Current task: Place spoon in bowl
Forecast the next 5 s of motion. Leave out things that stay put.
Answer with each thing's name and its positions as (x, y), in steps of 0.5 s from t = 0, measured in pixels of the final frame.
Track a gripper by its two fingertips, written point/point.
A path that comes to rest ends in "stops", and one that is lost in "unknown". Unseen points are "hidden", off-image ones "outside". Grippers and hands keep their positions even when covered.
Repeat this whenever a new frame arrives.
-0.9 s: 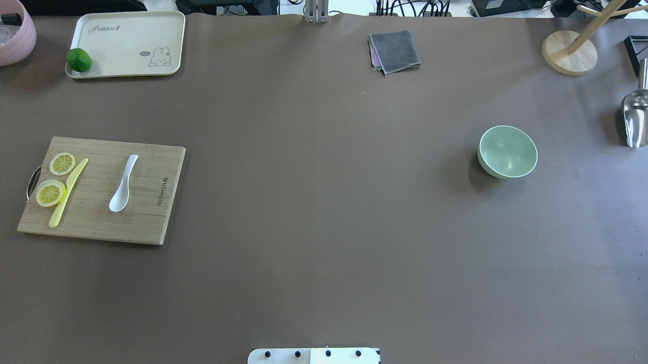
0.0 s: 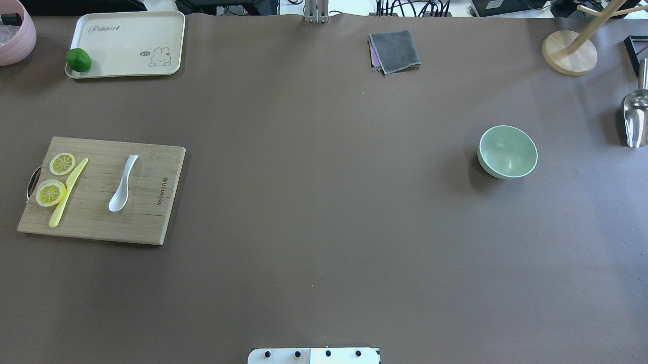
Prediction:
light green bowl: (507, 152) (507, 152) (507, 152) (507, 152) (507, 152) (507, 152) (507, 152) (507, 152) (507, 152) (498, 153) (418, 158)
robot's left gripper: outside outside outside outside outside outside/(12, 143) (36, 161)/(73, 161) (54, 166)/(91, 167) (58, 170)/(96, 170) (71, 182)/(107, 182) (90, 174)/(124, 175)
robot's right gripper: outside outside outside outside outside outside (575, 159)/(607, 153) (529, 153)/(559, 147) (514, 154)/(539, 151) (504, 154)/(506, 154) (436, 155)/(438, 155)

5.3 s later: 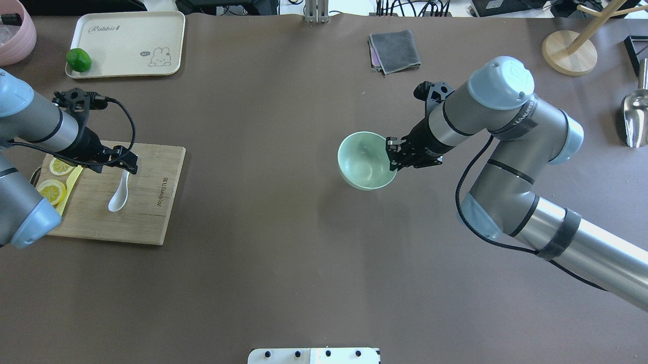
white ceramic spoon: (123, 185) (123, 186) (142, 187) (210, 191) (277, 194) (317, 194) stops
light green bowl: (367, 161) (338, 183) (318, 199) stops
robot's left gripper: (101, 169)/(134, 170) (116, 175)/(136, 177) (125, 176)/(132, 176) (172, 164)/(178, 164) (278, 188)/(284, 188) (323, 183)/(330, 183) (305, 170)/(327, 171) (234, 152)/(270, 154) (83, 118)/(121, 132) outside outside
robot's right gripper: (391, 168)/(393, 169) (352, 193)/(354, 194) (342, 207)/(344, 207) (340, 203)/(351, 206) (383, 172)/(418, 182) (438, 160)/(473, 168) (451, 158)/(486, 167) (492, 145)/(527, 153) (592, 140)/(629, 139) outside outside

